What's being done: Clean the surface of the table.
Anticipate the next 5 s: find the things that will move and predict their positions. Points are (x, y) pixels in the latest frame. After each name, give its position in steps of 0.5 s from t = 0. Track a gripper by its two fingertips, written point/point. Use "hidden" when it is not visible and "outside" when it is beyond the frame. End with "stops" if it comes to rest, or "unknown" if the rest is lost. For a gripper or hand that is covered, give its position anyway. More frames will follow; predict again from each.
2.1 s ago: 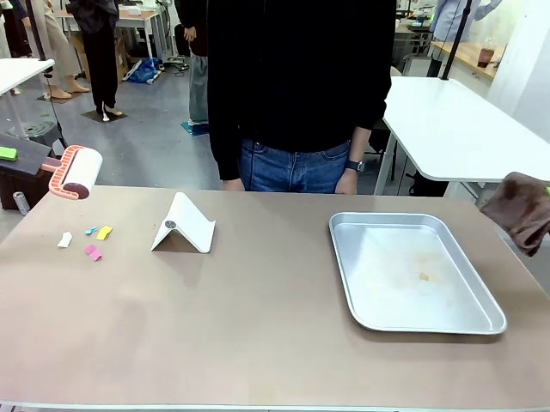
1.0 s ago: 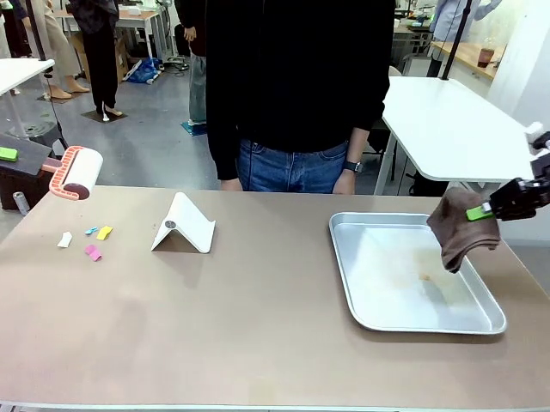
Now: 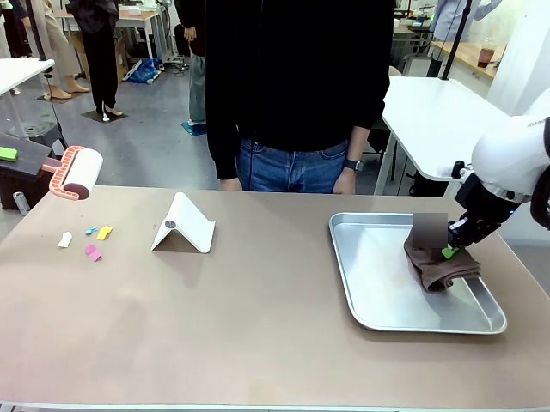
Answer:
brown cloth: (439, 257) (424, 264) (406, 271) (394, 270) (406, 266) (426, 260) (440, 245) (480, 217) (510, 204) (515, 204) (517, 204)
robot's right gripper: (450, 255)/(446, 256) (427, 272)/(424, 273) (408, 278)/(405, 278) (388, 273)/(385, 274) (409, 273)/(406, 273) (448, 263)/(444, 263) (439, 248)/(435, 247) (482, 205)/(482, 201) (539, 190)/(542, 185) stops

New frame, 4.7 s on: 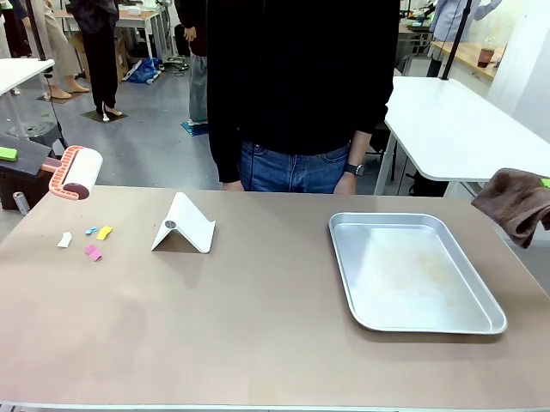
lint roller with black handle: (50, 165) (50, 166) (50, 167) (50, 167) (39, 189) (27, 209) (23, 223) (25, 224) (33, 220) (54, 218) (74, 218)
robot's left gripper: (15, 157)/(15, 164) (15, 157)/(15, 164) (15, 157)/(15, 164) (15, 159)/(15, 166) (4, 180)/(2, 185) outside outside outside (8, 209)/(0, 212) (38, 212)/(31, 215) (61, 220)/(54, 224)

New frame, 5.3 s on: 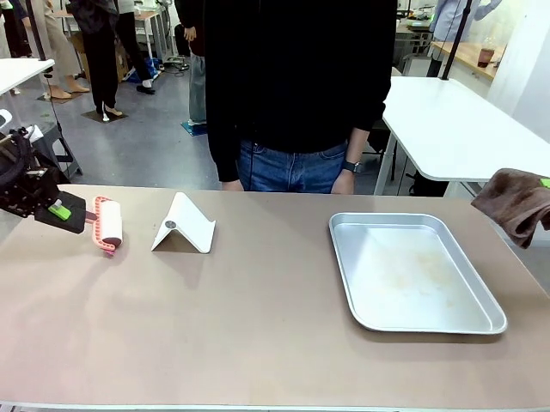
lint roller with black handle: (82, 219) (57, 207) (40, 206) (32, 219) (27, 222) (24, 216) (29, 210) (50, 215) (53, 225) (68, 223) (84, 222)
pink paper scrap: (108, 251) (80, 241) (64, 235) hidden hidden hidden hidden hidden hidden hidden (116, 244)
robot's left gripper: (67, 218)/(60, 222) (43, 196)/(37, 202) (1, 210)/outside outside outside outside outside (24, 207)/(19, 214) (31, 219)/(25, 225) (42, 219)/(36, 225) (68, 217)/(62, 223)

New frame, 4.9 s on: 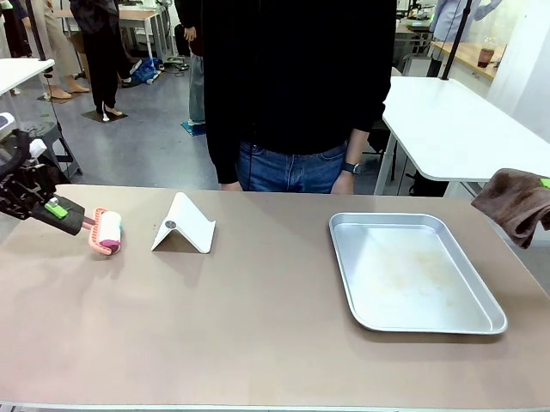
lint roller with black handle: (79, 222) (96, 218) (66, 185) (38, 170) (27, 170) (27, 171) (30, 168) (38, 161) (45, 154) (57, 147) (76, 142)
brown cloth: (517, 204) (517, 204) (517, 204) (517, 204) (517, 204) (517, 204) (515, 203) (510, 200) (506, 197) (455, 207) (354, 229)
blue paper scrap: (121, 227) hidden (102, 179) (81, 174) (67, 172) (67, 173) (71, 171) (82, 166) (93, 161) (109, 158) (131, 160)
pink paper scrap: (110, 243) (132, 245) (111, 209) (78, 189) (61, 186) (61, 186) (64, 184) (72, 179) (80, 175) (91, 173) (107, 179)
robot's left gripper: (63, 218)/(57, 223) (80, 212)/(74, 218) (57, 175)/(52, 182) outside outside outside outside outside outside (10, 130)/(11, 141) (38, 126)/(38, 136)
robot's right gripper: (538, 192)/(541, 187) (538, 192)/(541, 187) (538, 192)/(541, 187) (538, 192)/(541, 187) (538, 192)/(541, 187) (538, 192)/(541, 187) (538, 192)/(541, 187) (538, 192)/(541, 187) (540, 191)/(544, 186) (471, 192)/(473, 188) (357, 219)/(357, 216)

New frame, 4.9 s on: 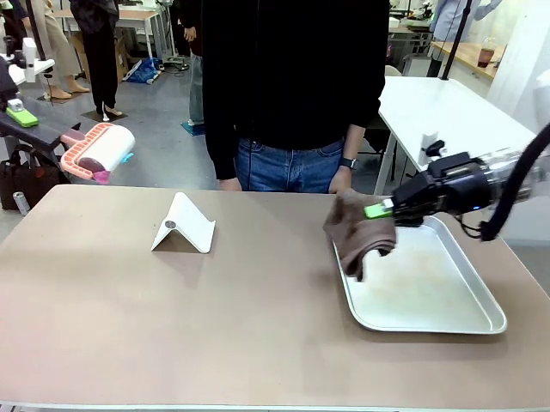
lint roller with black handle: (71, 142) (95, 146) (115, 154) (147, 178) (179, 203) (198, 217) (198, 215) (196, 212) (190, 207) stops
brown cloth: (359, 231) (339, 222) (343, 217) (320, 230) (298, 243) (285, 251) (287, 252) stops
blue paper scrap: (126, 158) (151, 168) (171, 173) (197, 196) (223, 219) (238, 233) hidden hidden (218, 226) stops
pink paper scrap: (101, 177) (129, 188) (158, 191) (186, 216) (213, 241) (229, 254) (226, 250) (223, 245) (215, 239) stops
robot's left gripper: (30, 125)/(30, 136) (57, 137)/(55, 146) (88, 141)/(84, 150) (142, 161)/(136, 169) (174, 193)/(168, 198) (185, 212)/(179, 217) (189, 208)/(182, 212) (189, 203)/(182, 206) (180, 197)/(173, 201) stops
robot's right gripper: (372, 218)/(372, 215) (347, 212)/(347, 209) (345, 209)/(344, 206) (300, 217)/(299, 215) (284, 239)/(283, 237) (288, 242)/(286, 240) (291, 242)/(290, 240) (290, 245)/(289, 243) stops

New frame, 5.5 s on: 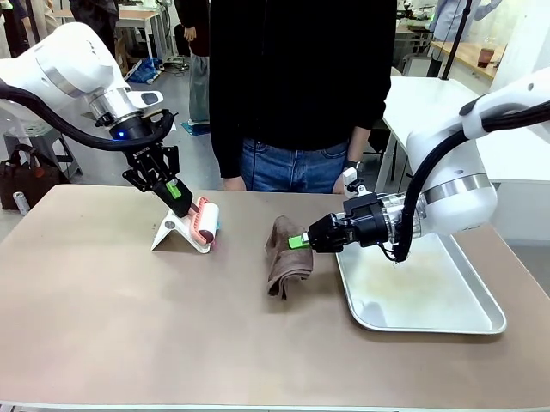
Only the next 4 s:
brown cloth: (288, 257) (291, 260) (296, 262) (303, 261) (310, 259) (312, 264) stops
robot's left gripper: (179, 199)/(171, 203) (181, 198)/(167, 205) (181, 199)/(161, 209) (180, 186)/(150, 203) (162, 155)/(134, 178) (128, 120)/(107, 150) (81, 105)/(66, 141) outside outside
robot's right gripper: (290, 247)/(289, 245) (298, 253)/(291, 239) (301, 255)/(293, 237) (312, 251)/(300, 237) (320, 240)/(300, 247) (340, 198)/(315, 205) (370, 209)/(349, 206) (454, 218)/(450, 191) (523, 206)/(544, 155)

